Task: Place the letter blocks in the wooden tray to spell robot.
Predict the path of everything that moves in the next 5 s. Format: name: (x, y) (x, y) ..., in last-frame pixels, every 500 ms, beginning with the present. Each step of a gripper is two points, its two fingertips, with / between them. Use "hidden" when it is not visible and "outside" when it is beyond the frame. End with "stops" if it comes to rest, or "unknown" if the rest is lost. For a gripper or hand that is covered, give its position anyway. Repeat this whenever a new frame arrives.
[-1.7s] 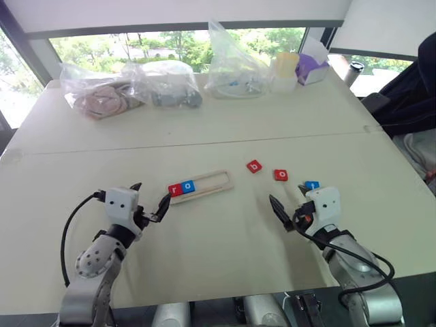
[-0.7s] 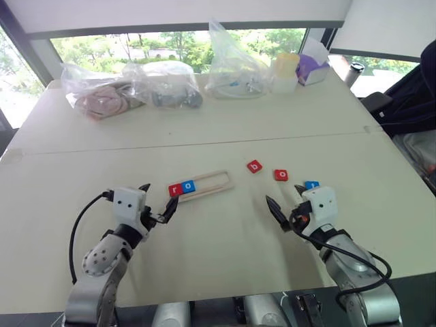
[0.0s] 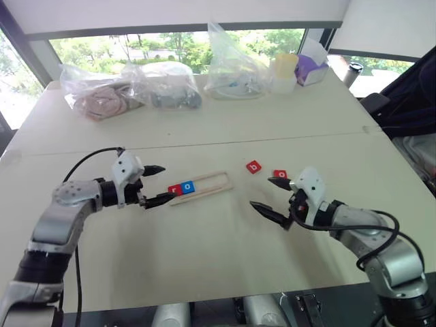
wooden tray: (200, 187) (200, 187) (199, 187) (198, 187) (201, 190) (210, 196) (218, 202) (227, 210) (233, 217) (229, 217) (225, 217)
red letter r block: (174, 190) (174, 190) (174, 190) (173, 191) (176, 192) (184, 197) (192, 201) (200, 208) (206, 214) (203, 215) (198, 215)
blue letter o block: (187, 187) (187, 187) (187, 187) (186, 187) (189, 189) (198, 194) (206, 199) (214, 207) (221, 214) (217, 215) (213, 215)
left gripper: (166, 169)/(178, 193) (176, 175)/(182, 200) (181, 179)/(185, 204) (179, 179)/(183, 205) (181, 182)/(185, 207) (188, 186)/(191, 212) (195, 191)/(197, 216) (205, 198)/(205, 224) (211, 202)/(211, 230) (206, 202)/(207, 232) (186, 188)/(192, 215)
right gripper: (267, 178)/(249, 202) (265, 179)/(250, 205) (264, 179)/(250, 208) (262, 179)/(248, 208) (260, 180)/(246, 210) (261, 180)/(247, 210) (261, 179)/(248, 210) (263, 180)/(249, 210) (263, 181)/(249, 211) (260, 181)/(247, 211) (254, 167)/(237, 188)

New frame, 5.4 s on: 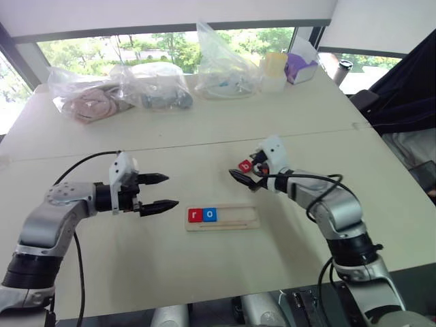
red letter b block: (245, 166) (245, 166) (251, 167) (291, 213) (296, 214) (297, 213) (285, 211) (265, 206) (242, 206) (227, 211) (227, 211)
left gripper: (170, 178)/(179, 202) (178, 175)/(189, 199) (181, 178)/(191, 204) (200, 187)/(205, 217) (206, 187)/(210, 216) (199, 188)/(202, 218) (194, 187)/(197, 218) (191, 187)/(194, 219) (188, 190)/(192, 222) stops
right gripper: (249, 156)/(229, 170) (243, 164)/(232, 173) (251, 163)/(248, 173) (294, 208)/(285, 216) (308, 202)/(291, 218) (305, 201)/(294, 229) (285, 201)/(283, 229) (263, 198)/(262, 219) (238, 199)/(237, 215) (223, 201)/(223, 221) (224, 190)/(223, 222)

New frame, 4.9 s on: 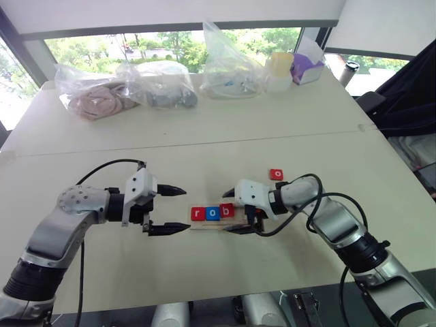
red letter b block: (227, 211) (227, 211) (226, 211) (224, 216) stops
red letter o block: (276, 174) hidden (276, 174) (276, 174) hidden hidden (275, 173) (284, 209) (288, 219) (289, 220) (281, 216)
left gripper: (187, 193)/(191, 225) (187, 191)/(191, 224) (187, 191)/(193, 223) (188, 190)/(193, 222) (189, 189)/(194, 221) (191, 187)/(195, 219) (193, 186)/(196, 218) (198, 189)/(200, 221) (199, 187)/(201, 219) stops
right gripper: (222, 196)/(223, 229) (230, 168)/(223, 196) (231, 173)/(225, 201) (238, 168)/(231, 196) (256, 158)/(248, 182) (264, 162)/(258, 180) (272, 167)/(269, 178) (287, 201)/(277, 211) (302, 204)/(285, 221) (292, 207)/(292, 232) (282, 207)/(283, 226)

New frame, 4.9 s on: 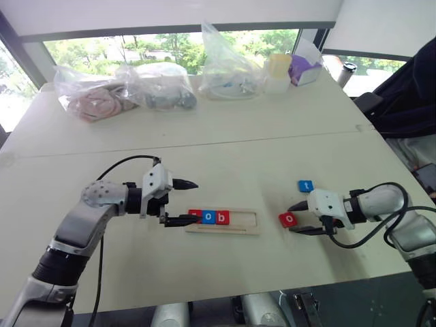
red letter o block: (287, 219) (257, 203) (241, 215) (237, 215) (239, 216) (239, 217) (240, 218) (240, 218) (239, 218) (235, 218) (235, 218)
right gripper: (287, 210)/(289, 230) (260, 196)/(259, 212) (245, 208)/(244, 224) (241, 208)/(239, 224) (243, 208)/(241, 225) (243, 209)/(242, 226) (241, 202)/(239, 231) (251, 181)/(247, 212) (252, 190)/(247, 220) (245, 191)/(241, 222) (287, 179)/(274, 194)

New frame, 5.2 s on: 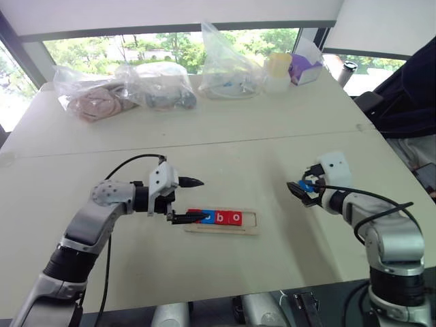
blue letter t block: (306, 186) (306, 186) (298, 197) (283, 221) (282, 221) (274, 220) (262, 218) (253, 222) (251, 220) stops
right gripper: (304, 174)/(287, 183) (301, 174)/(288, 185) (299, 190)/(290, 198) (289, 209)/(276, 220) (293, 201)/(280, 227) (277, 209)/(271, 234) (262, 211)/(260, 228) (253, 214)/(251, 231) (250, 213)/(248, 229) (248, 212)/(247, 228) (248, 208)/(247, 230)

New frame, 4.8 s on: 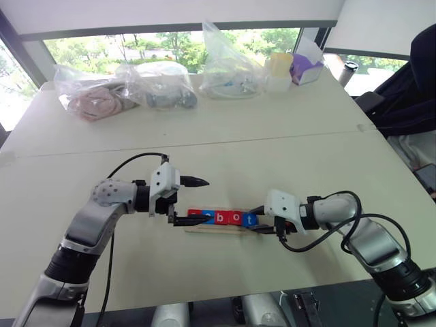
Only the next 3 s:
right gripper: (248, 212)/(247, 228) (249, 202)/(247, 234) (256, 183)/(252, 214) (260, 177)/(252, 204) (253, 178)/(246, 208) (252, 175)/(246, 204) (249, 183)/(245, 214)

